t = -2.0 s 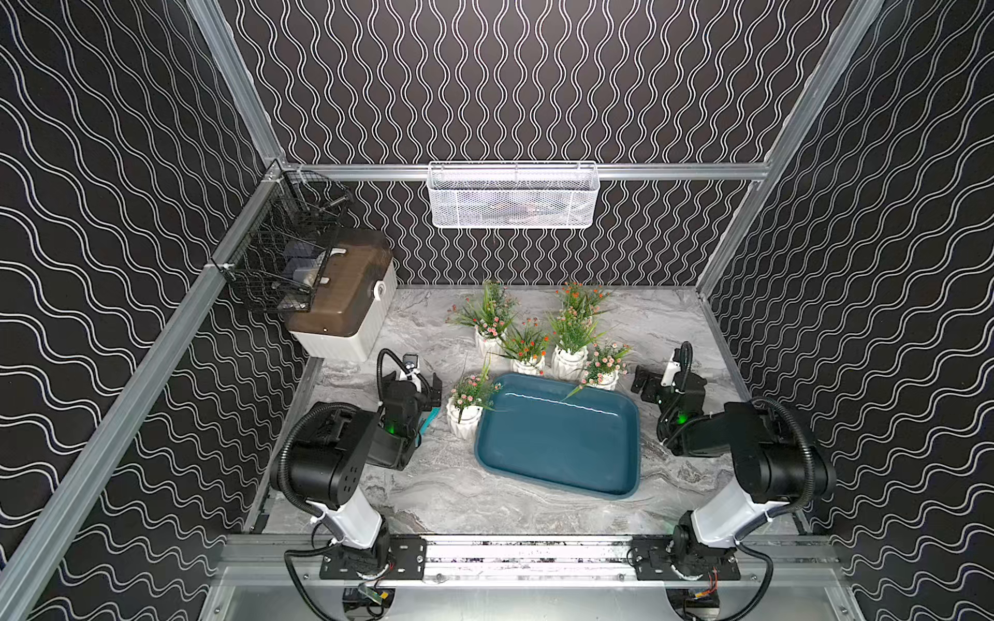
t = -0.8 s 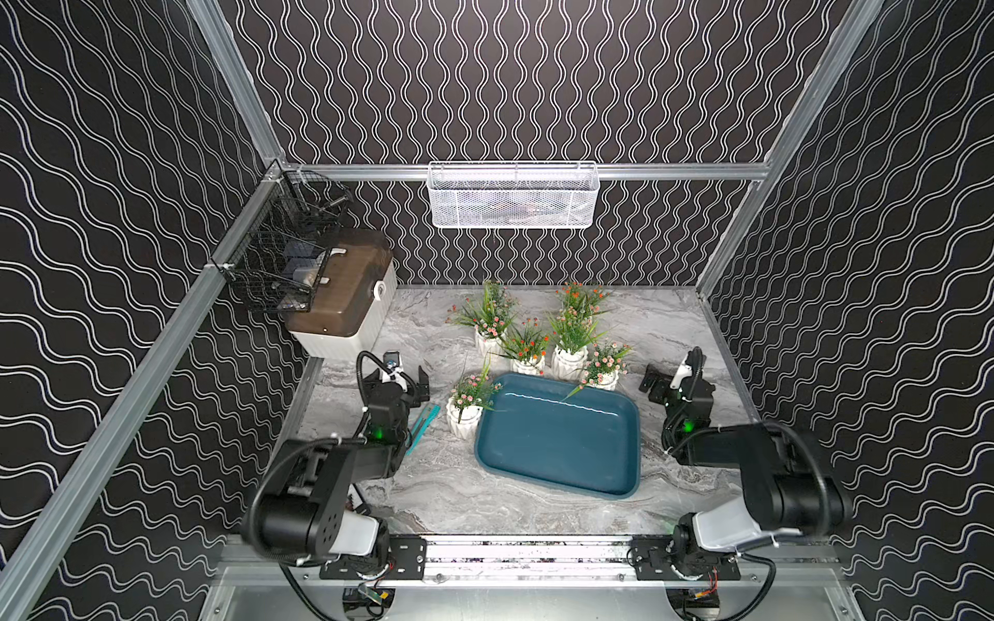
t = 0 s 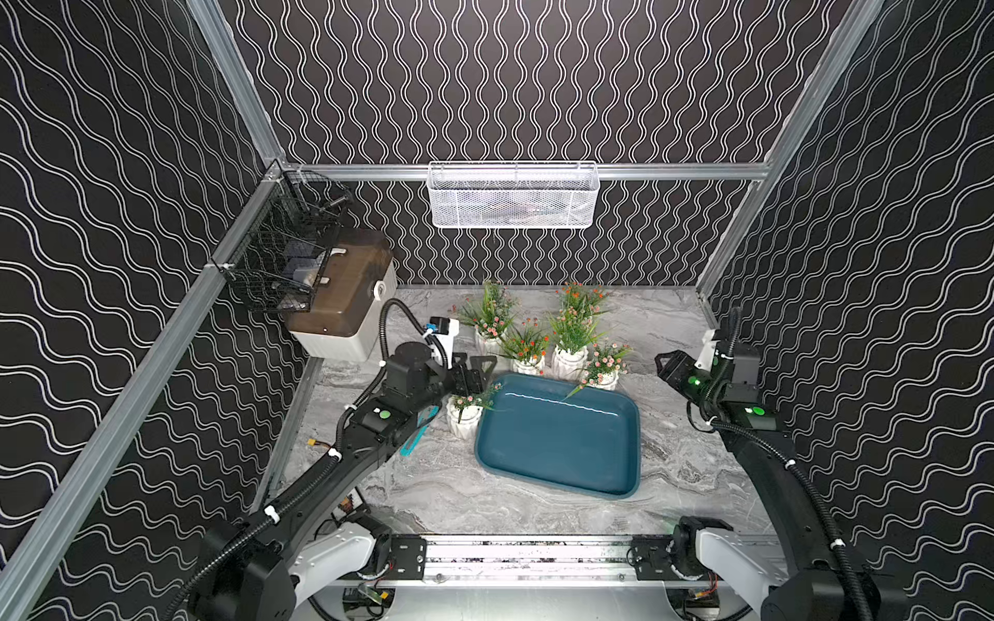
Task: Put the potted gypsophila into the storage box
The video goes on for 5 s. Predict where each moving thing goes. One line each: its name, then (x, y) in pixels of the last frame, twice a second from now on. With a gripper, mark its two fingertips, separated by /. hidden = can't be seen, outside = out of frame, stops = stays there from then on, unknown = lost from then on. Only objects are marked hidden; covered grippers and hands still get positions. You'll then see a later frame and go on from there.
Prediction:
pink gypsophila in white pot: (603, 368) (603, 368) (603, 368) (603, 368) (603, 368) (601, 368) (600, 366) (603, 363) (614, 345) (599, 350) (556, 380)
robot's left gripper: (467, 355)/(495, 359) (520, 392)/(539, 399) (510, 397)/(529, 404) (515, 405)/(534, 413) (516, 404)/(535, 414) (516, 405)/(535, 414) (514, 405)/(534, 414) (513, 404)/(533, 413) (512, 402)/(532, 411) (502, 401)/(523, 410) (480, 399)/(504, 407)
robot's right gripper: (659, 357)/(674, 369) (638, 375)/(644, 384) (626, 374)/(630, 382) (616, 373)/(620, 380) (612, 377)/(618, 383) (609, 376)/(615, 381) (612, 375)/(615, 378) (617, 370)/(619, 371) (629, 350)/(631, 352) (618, 352)/(620, 353) (575, 376)/(577, 377)

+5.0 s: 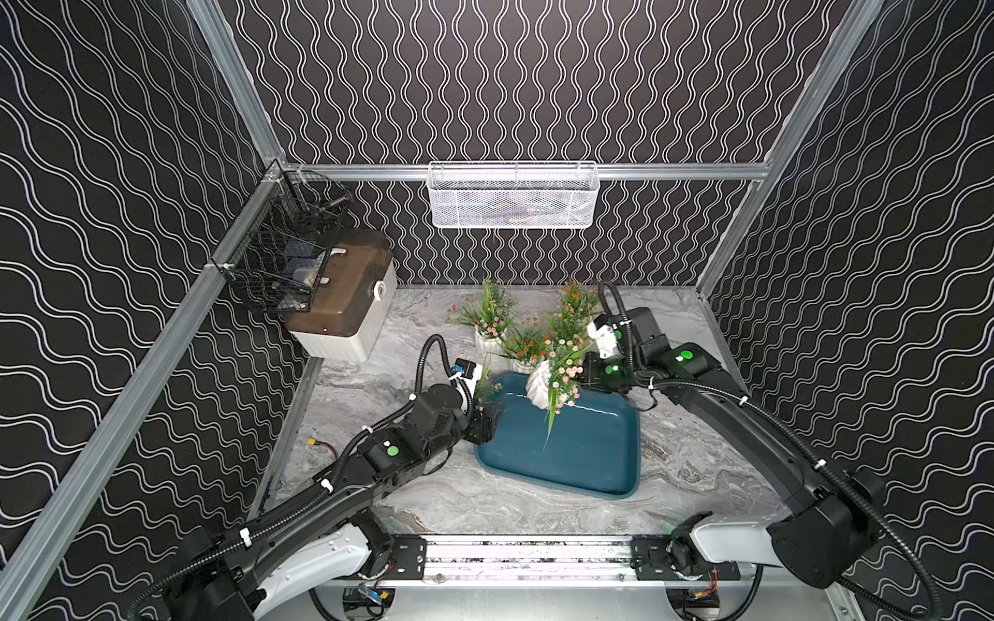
pink gypsophila in white pot: (553, 382) (527, 397) (517, 397) stops
robot's left gripper: (479, 400)/(504, 408) (466, 414)/(493, 421) (451, 416)/(481, 428) (447, 422)/(476, 435) (447, 420)/(477, 432) (447, 420)/(476, 432) (445, 419)/(475, 430) (432, 411)/(462, 418) (409, 409)/(434, 405) (417, 413)/(436, 409) (433, 417)/(450, 412)
robot's right gripper: (571, 377)/(574, 378) (544, 391)/(546, 392) (532, 390)/(534, 390) (527, 393)/(530, 393) (526, 392)/(528, 392) (524, 393)/(528, 393) (525, 391)/(536, 391) (584, 378)/(597, 382) (595, 382)/(607, 388) (588, 386)/(600, 391) (582, 391)/(592, 396)

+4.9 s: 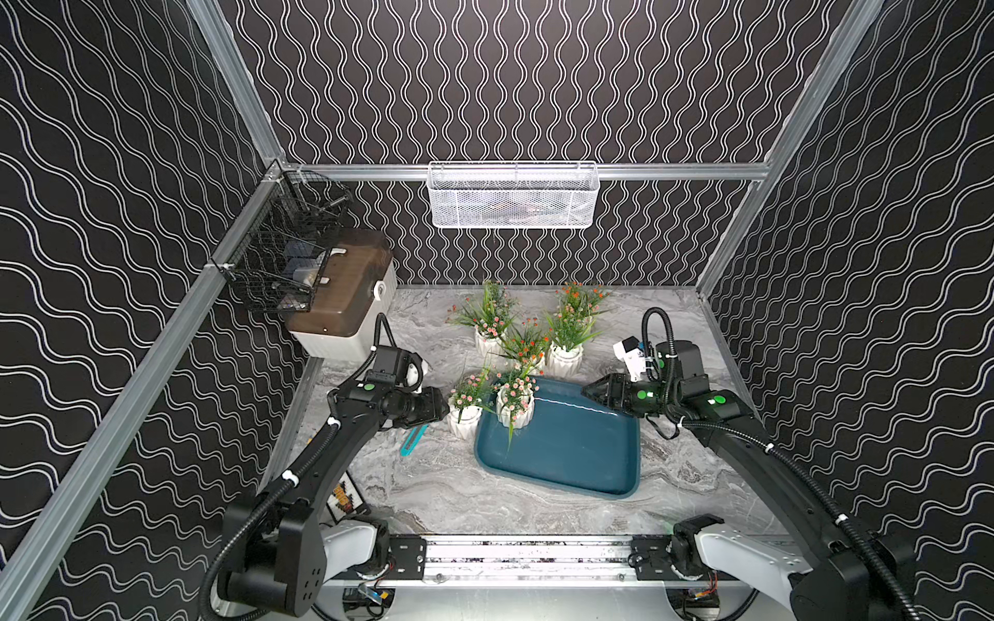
pink gypsophila in white pot: (467, 405) (467, 405) (467, 405) (467, 405) (467, 405) (467, 405) (465, 405) (461, 394) (489, 389) (538, 394) (578, 399)
robot's left gripper: (432, 415)/(449, 410) (440, 412)/(454, 409) (438, 400)/(453, 399) (440, 406)/(452, 406) (445, 411)/(456, 411) (447, 412)/(454, 412) (446, 411)/(450, 411) (436, 400)/(440, 400) (446, 367)/(450, 367) (517, 372)/(521, 374) (556, 387)/(560, 389)
robot's right gripper: (582, 391)/(592, 396) (584, 390)/(594, 395) (585, 390)/(596, 394) (586, 389)/(596, 393) (586, 390)/(597, 393) (586, 390)/(597, 394) (587, 390)/(597, 394) (587, 391)/(598, 395) (592, 388)/(603, 392) (614, 380)/(625, 387) (640, 377)/(647, 389)

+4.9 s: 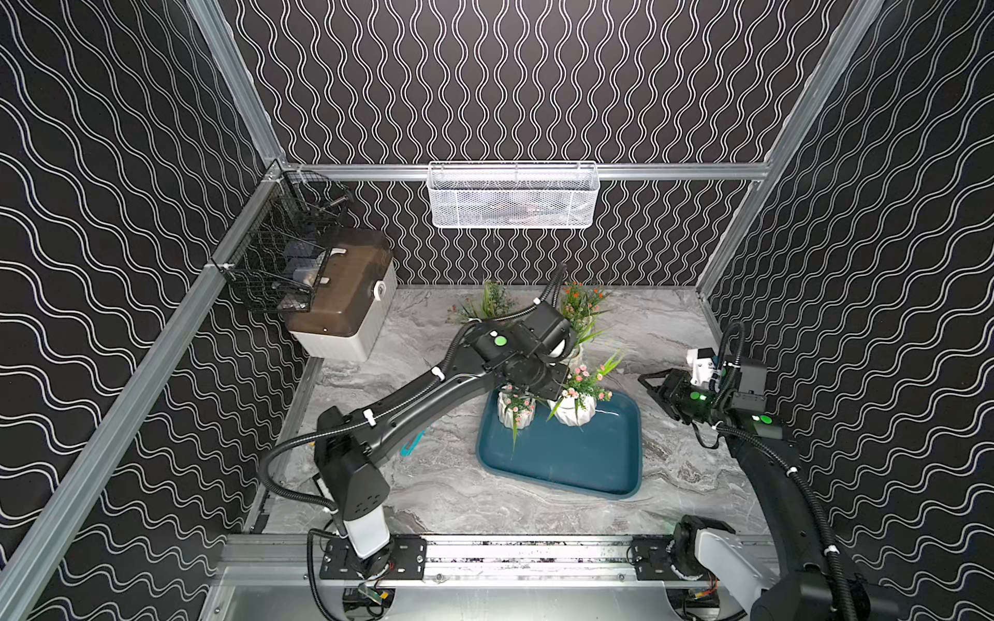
pink gypsophila in white pot: (578, 397) (579, 404) (584, 410) (580, 410) (565, 408) stops
robot's left gripper: (552, 384)/(557, 386) (555, 393)/(559, 395) (568, 402)/(572, 404) (565, 400)/(568, 402) (545, 396)/(549, 398) (542, 395)/(546, 397) (541, 395)/(545, 396) (538, 391)/(548, 395) (538, 377)/(550, 382) (504, 373)/(517, 378) (465, 385)/(484, 390)

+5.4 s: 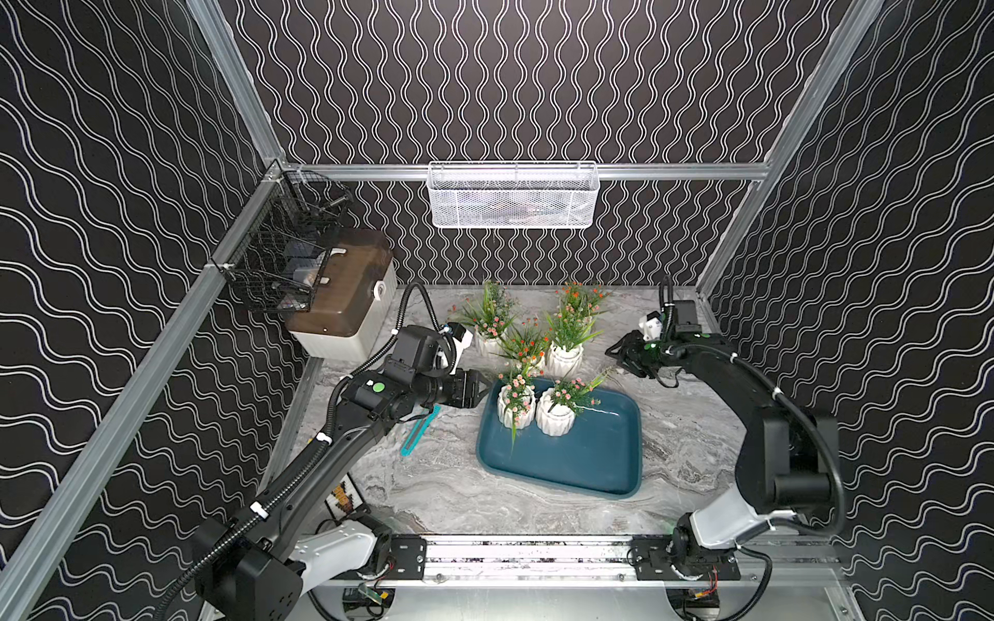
robot's right gripper: (606, 352)/(616, 361) (584, 347)/(595, 355) (574, 351)/(585, 357) (573, 354)/(582, 359) (576, 355)/(583, 358) (581, 354)/(586, 357) (588, 342)/(589, 342) (583, 353)/(592, 358) (575, 355)/(584, 359) stops

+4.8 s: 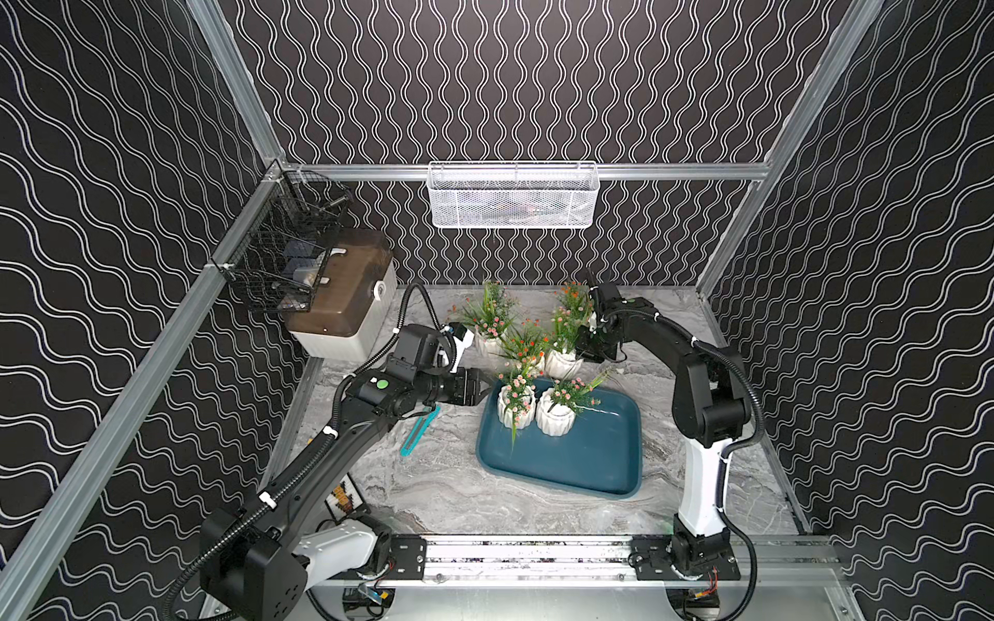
tall leafy gypsophila in white pot: (564, 346) (567, 342) (583, 327) (613, 333) (626, 365) (632, 382) (631, 386) (617, 400) (606, 404) (597, 404) (593, 407)
robot's right gripper: (576, 358)/(581, 359) (580, 353)/(584, 354) (595, 335)/(599, 336) (631, 346)/(635, 347) (646, 377)/(651, 378) (655, 394)/(660, 396) (652, 399)/(657, 401) (635, 410)/(640, 412) (624, 416)/(629, 417) (615, 414)/(619, 415) (610, 414)/(616, 415)

